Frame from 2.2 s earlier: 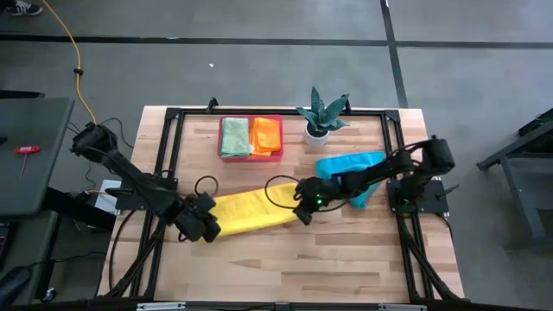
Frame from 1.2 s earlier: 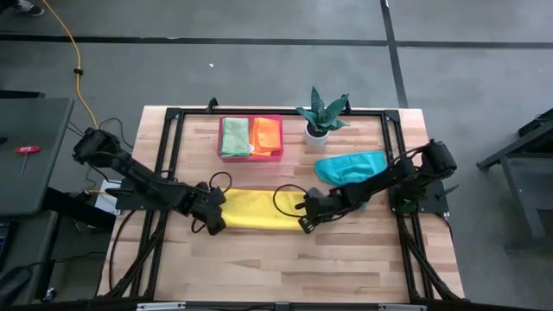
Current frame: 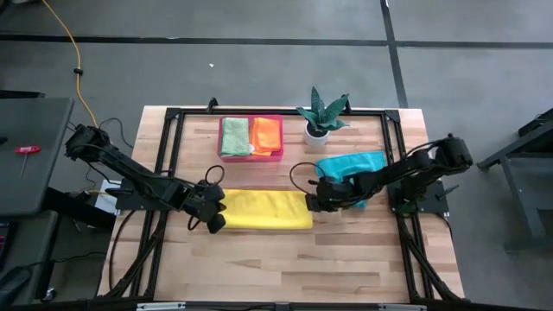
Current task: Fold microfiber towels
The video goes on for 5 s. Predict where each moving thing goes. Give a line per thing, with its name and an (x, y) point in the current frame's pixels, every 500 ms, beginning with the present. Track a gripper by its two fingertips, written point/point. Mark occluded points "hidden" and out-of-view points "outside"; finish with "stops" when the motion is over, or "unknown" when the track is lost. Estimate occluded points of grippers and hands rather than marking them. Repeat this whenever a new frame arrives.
yellow microfiber towel: (263, 209) (263, 209) (270, 207) (283, 204) (293, 202) (291, 201) (288, 201) (283, 202) (278, 202) (274, 202) (273, 202)
robot's left gripper: (226, 208)/(226, 208) (227, 208)/(227, 208) (228, 209)/(228, 209) (229, 204)/(229, 204) (231, 191)/(231, 191) (242, 196)/(242, 196) (236, 211)/(236, 211) (245, 215)/(245, 215) stops
robot's right gripper: (309, 209)/(318, 210) (304, 210)/(313, 212) (303, 210)/(309, 212) (310, 204)/(310, 204) (342, 193)/(342, 193) (323, 195)/(323, 195) (298, 198)/(298, 198) (284, 197)/(284, 197) (266, 199)/(266, 199) (261, 201)/(261, 201) (249, 192)/(254, 194)

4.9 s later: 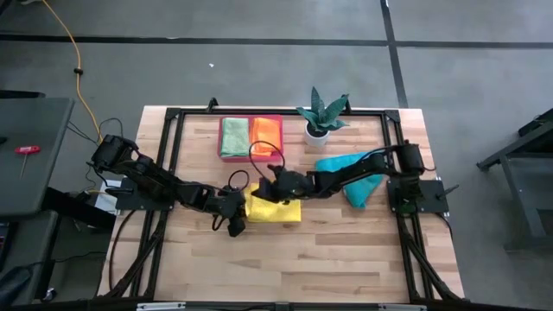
robot's left gripper: (248, 215)/(248, 215) (237, 214)/(237, 214) (240, 190)/(240, 190) (252, 194)/(252, 194) (260, 195)/(260, 195) (259, 187)/(259, 187) (262, 185)/(262, 185) (264, 212)/(264, 212) (254, 214)/(254, 214) (257, 186)/(257, 186) (245, 194)/(245, 194)
robot's right gripper: (252, 195)/(256, 197) (262, 180)/(269, 178) (299, 191)/(306, 183) (288, 214)/(288, 213) (286, 215)/(286, 215) (293, 218)/(293, 218) (292, 205)/(292, 205) (296, 193)/(296, 193) (296, 190)/(296, 190) (309, 187)/(309, 187) (304, 204)/(310, 204)

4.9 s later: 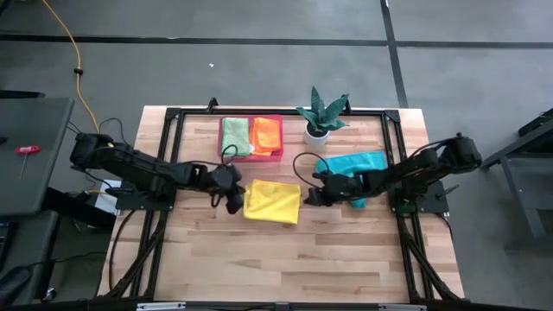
yellow microfiber towel: (271, 202) (271, 202) (272, 204) (281, 200) (289, 196) (296, 194) (297, 198) (296, 201) (293, 204) (292, 205) (288, 206)
robot's left gripper: (246, 191)/(246, 191) (242, 204)/(242, 204) (246, 211)/(246, 211) (246, 218)/(246, 218) (259, 211)/(259, 211) (262, 202)/(262, 202) (279, 196)/(279, 196) (281, 210)/(281, 210) (282, 210)/(282, 210) (282, 211)/(282, 211) (273, 204)/(273, 204)
robot's right gripper: (304, 202)/(308, 203) (293, 207)/(302, 209) (289, 206)/(296, 207) (310, 199)/(310, 199) (325, 193)/(325, 193) (303, 198)/(303, 198) (304, 200)/(304, 200) (302, 201)/(302, 201) (294, 207)/(294, 207) (289, 204)/(291, 205) (284, 199)/(291, 200)

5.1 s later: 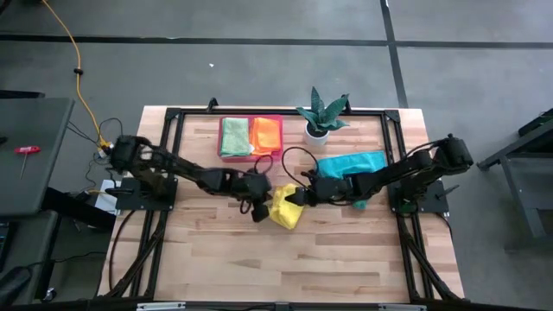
yellow microfiber towel: (287, 206) (286, 206) (285, 206) (285, 206) (286, 206) (286, 206) (287, 207) (289, 208) (287, 210) (282, 207) (277, 174)
robot's left gripper: (272, 200)/(272, 200) (274, 190)/(274, 190) (270, 182)/(270, 182) (256, 162)/(256, 162) (260, 167)/(260, 168) (269, 189)/(274, 194) (271, 196)/(279, 201) (277, 203)/(286, 208) (279, 209)/(280, 210) (279, 204)/(279, 204) (276, 155)/(276, 155)
robot's right gripper: (285, 199)/(292, 199) (288, 210)/(288, 210) (273, 217)/(273, 217) (274, 212)/(274, 212) (320, 194)/(322, 192) (332, 187)/(337, 186) (326, 182)/(331, 180) stops

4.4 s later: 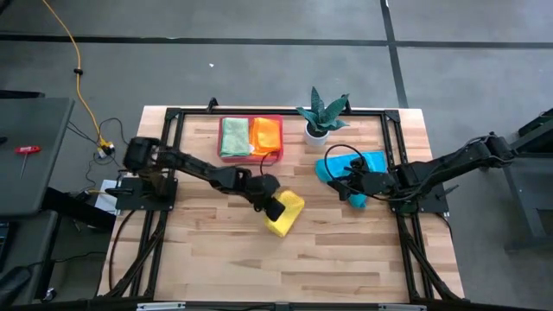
yellow microfiber towel: (283, 213) (278, 180) (272, 147) (268, 128) (268, 132) (267, 135) stops
robot's left gripper: (278, 210)/(278, 210) (278, 165)/(278, 165) (268, 129)/(268, 129) (267, 133)/(267, 133) (266, 136)/(266, 136) (260, 136)/(264, 137) (246, 124)/(254, 126) (263, 129)/(264, 129) (252, 133)/(252, 133) (251, 123)/(251, 123) (259, 120)/(259, 120)
robot's right gripper: (328, 182)/(332, 180) (328, 181)/(333, 178) (328, 180)/(333, 178) (328, 180)/(333, 178) (328, 180)/(333, 178) (328, 180)/(333, 178) (328, 179)/(333, 176) (328, 178)/(334, 176) (328, 178)/(334, 176) (326, 177)/(331, 174) (323, 166)/(328, 164)

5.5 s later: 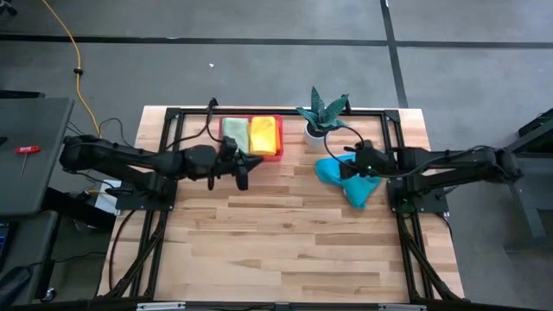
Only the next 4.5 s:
blue microfiber towel: (353, 175) (353, 175) (353, 175) (353, 175) (353, 175) (352, 175) (326, 174) (312, 178) (306, 181) (306, 181)
robot's left gripper: (264, 157)/(264, 157) (271, 169)/(271, 169) (275, 173)/(275, 173) (277, 178)/(277, 178) (277, 179)/(277, 179) (277, 180)/(277, 180) (262, 173)/(262, 173) (271, 176)/(274, 181) (277, 173)/(284, 178) (282, 174)/(289, 179)
robot's right gripper: (339, 167)/(346, 165) (345, 168)/(353, 167) (324, 167)/(331, 167) (311, 161)/(318, 161) (311, 162)/(319, 161) (313, 164)/(317, 164) (295, 160)/(295, 160) (282, 165)/(282, 165) stops

